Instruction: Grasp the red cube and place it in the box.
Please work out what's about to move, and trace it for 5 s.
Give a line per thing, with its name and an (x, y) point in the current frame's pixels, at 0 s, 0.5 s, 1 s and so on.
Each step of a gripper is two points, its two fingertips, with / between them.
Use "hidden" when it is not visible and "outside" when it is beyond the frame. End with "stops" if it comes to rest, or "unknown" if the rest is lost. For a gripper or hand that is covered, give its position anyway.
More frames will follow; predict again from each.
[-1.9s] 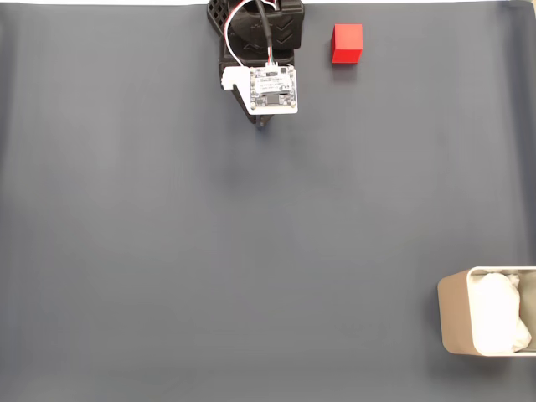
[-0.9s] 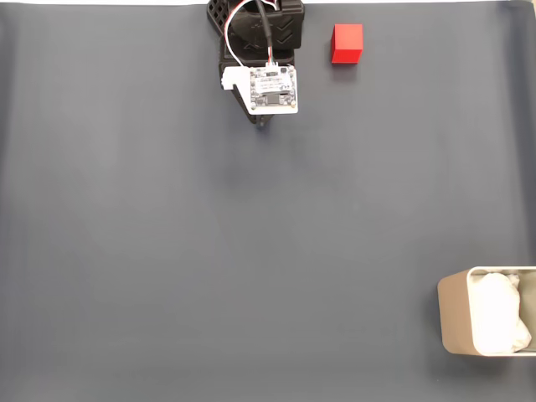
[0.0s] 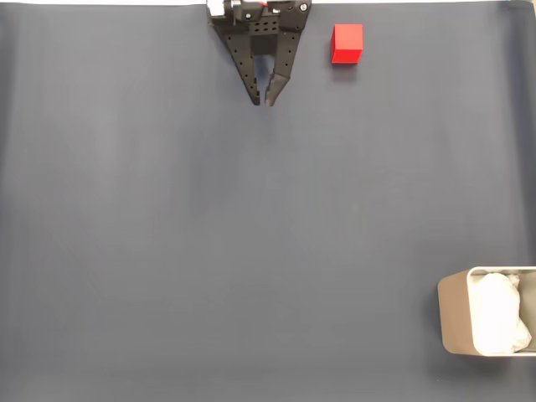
black gripper: (257, 105)/(269, 106) (249, 117)/(260, 120) (255, 131)/(268, 132) (305, 128)/(316, 127) (346, 115)/(357, 112) (383, 89)/(392, 83) (393, 67)/(403, 57) (391, 52)/(401, 28) (380, 49)/(389, 7) (368, 52)/(376, 7) (356, 54)/(363, 8)

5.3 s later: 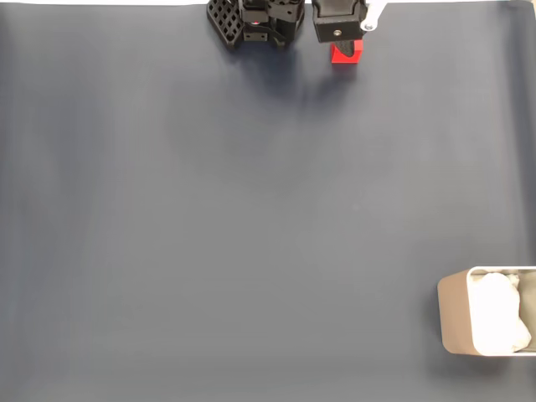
red cube: (347, 44) (347, 44) (347, 44) (347, 44) (347, 44) (347, 44) (350, 45) (370, 55) (396, 84) (420, 130) (441, 173)
black gripper: (349, 56)/(356, 8) (346, 63)/(353, 11) (342, 69)/(349, 14) (342, 70)/(349, 19) (345, 67)/(350, 27) (349, 64)/(351, 31) (352, 65)/(356, 31) (370, 75)/(377, 41) (391, 106)/(406, 73) (411, 152)/(433, 119) (430, 196)/(455, 161)

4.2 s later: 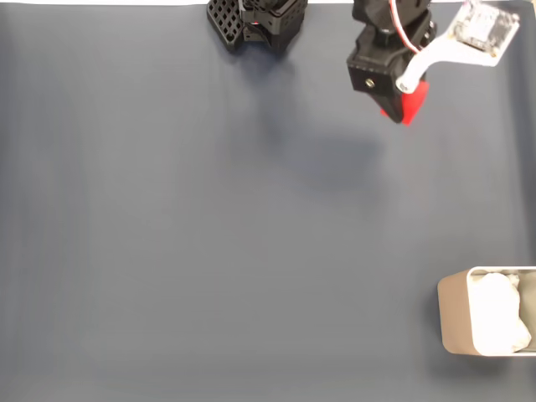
red cube: (405, 100) (430, 149) (449, 188) (468, 228) (487, 267) (501, 284) (513, 297) (522, 303) (521, 306) (503, 314) (486, 315)
black gripper: (399, 122)/(417, 90) (420, 173)/(444, 138) (437, 212)/(463, 176) (454, 251)/(482, 215) (472, 291)/(502, 253) (486, 307)/(516, 271) (499, 320)/(528, 284) (509, 326)/(534, 289) (512, 328)/(534, 288) (516, 329)/(534, 277) (519, 330)/(534, 272)

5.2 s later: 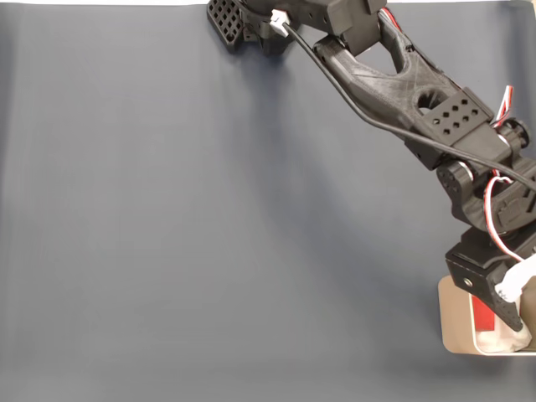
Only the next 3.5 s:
black gripper: (519, 330)/(534, 271) (521, 332)/(534, 273) (421, 374)/(435, 370) (261, 250)/(274, 250) (254, 186)/(265, 188) (247, 122)/(255, 125) stops

